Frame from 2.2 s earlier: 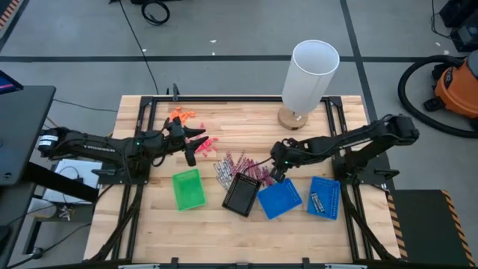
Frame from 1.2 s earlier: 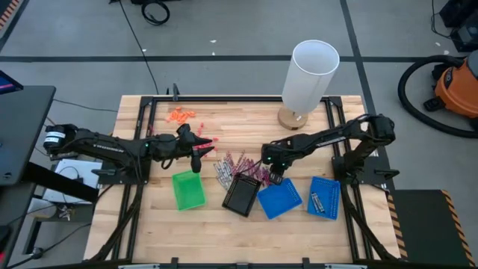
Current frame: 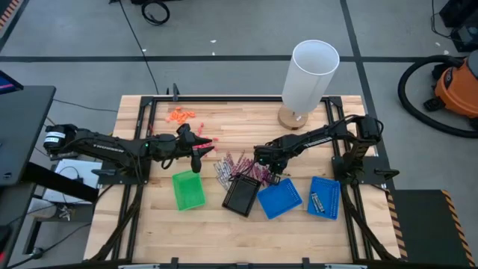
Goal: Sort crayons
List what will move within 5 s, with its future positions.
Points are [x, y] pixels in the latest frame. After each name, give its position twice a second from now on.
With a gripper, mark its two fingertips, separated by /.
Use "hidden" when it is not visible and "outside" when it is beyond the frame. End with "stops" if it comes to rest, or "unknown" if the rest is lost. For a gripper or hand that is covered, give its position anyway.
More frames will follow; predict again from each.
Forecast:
gray-wrapped blue crayon: [267, 175] hidden hidden hidden hidden hidden hidden hidden hidden [321, 199] [321, 199]
robot's right gripper: [274, 171]/[274, 170] [277, 170]/[278, 169] [280, 161]/[281, 160] [290, 158]/[291, 158] [304, 175]/[304, 174] [318, 189]/[318, 189] [321, 191]/[322, 191] [320, 191]/[323, 189] [311, 178]/[314, 175] [299, 170]/[302, 166] [293, 166]/[295, 162]

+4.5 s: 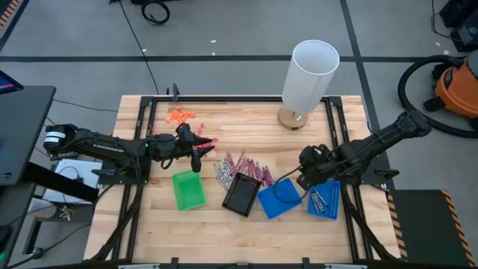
robot's right gripper: [299, 169]/[301, 166] [292, 166]/[294, 162] [284, 166]/[285, 162] [273, 167]/[275, 164] [267, 171]/[269, 167] [268, 172]/[269, 168] [273, 170]/[274, 167] [274, 168]/[275, 167] [277, 166]/[277, 166] [279, 160]/[279, 160] [290, 166]/[291, 166]

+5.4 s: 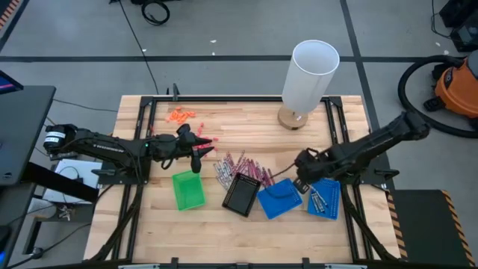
robot's left gripper: [212, 141]/[215, 147] [213, 140]/[215, 147] [213, 138]/[215, 145] [213, 138]/[215, 145] [213, 138]/[215, 145] [214, 145]/[216, 151] [214, 152]/[215, 158] [218, 154]/[218, 161] [221, 160]/[220, 167] [223, 159]/[220, 165] [217, 164]/[213, 169]
robot's right gripper: [301, 178]/[302, 177] [314, 186]/[314, 185] [319, 189]/[319, 189] [319, 194]/[321, 193] [321, 189]/[323, 187] [310, 176]/[312, 173] [293, 162]/[295, 160] [280, 149]/[281, 146] [273, 147]/[274, 144] stops

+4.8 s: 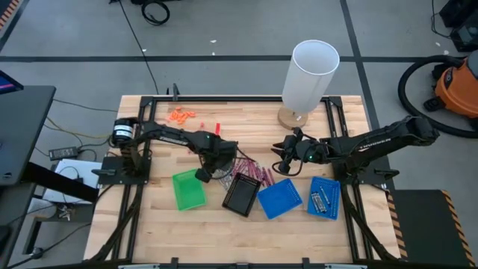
robot's left gripper: [217, 163]/[214, 168] [218, 165]/[214, 170] [215, 168]/[215, 169] [215, 165]/[215, 165] [210, 155]/[210, 156] [197, 160]/[197, 160] [181, 175]/[181, 176] [172, 183]/[172, 184] [174, 183]/[174, 184] [183, 181]/[183, 181] [189, 182]/[188, 183]

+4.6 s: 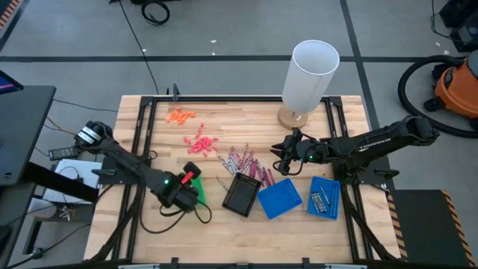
robot's left gripper: [188, 182]/[188, 182] [189, 182]/[188, 183] [193, 177]/[188, 182] [201, 170]/[197, 176] [220, 172]/[216, 178] [225, 175]/[221, 180] [224, 179]/[220, 184] [221, 182]/[220, 183] [217, 178]/[217, 179] [221, 158]/[221, 158] [240, 148]/[240, 148]

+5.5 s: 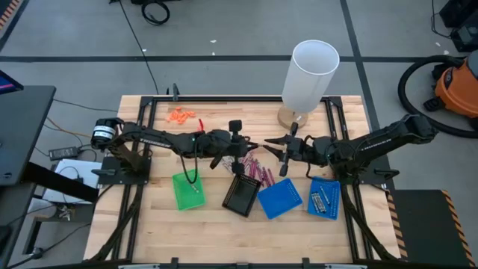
gray-wrapped blue crayon: [258, 146] [264, 143] [264, 143] [264, 144] [264, 145] [264, 152] [269, 170] [290, 186] hidden [316, 203] [317, 204]
robot's left gripper: [257, 144]/[257, 144] [263, 141]/[263, 142] [264, 141]/[264, 142] [263, 139]/[264, 144] [259, 140]/[260, 150] [244, 147]/[244, 156] [237, 148]/[237, 157] [237, 146]/[237, 154] [239, 143]/[238, 152] stops
robot's right gripper: [263, 145]/[264, 140] [263, 143]/[265, 139] [264, 141]/[264, 140] [264, 142]/[264, 141] [264, 143]/[264, 142] [265, 152]/[265, 151] [270, 170]/[270, 169] [287, 185]/[287, 184] [311, 199]/[312, 199] [323, 194]/[324, 194] [321, 194]/[324, 193]

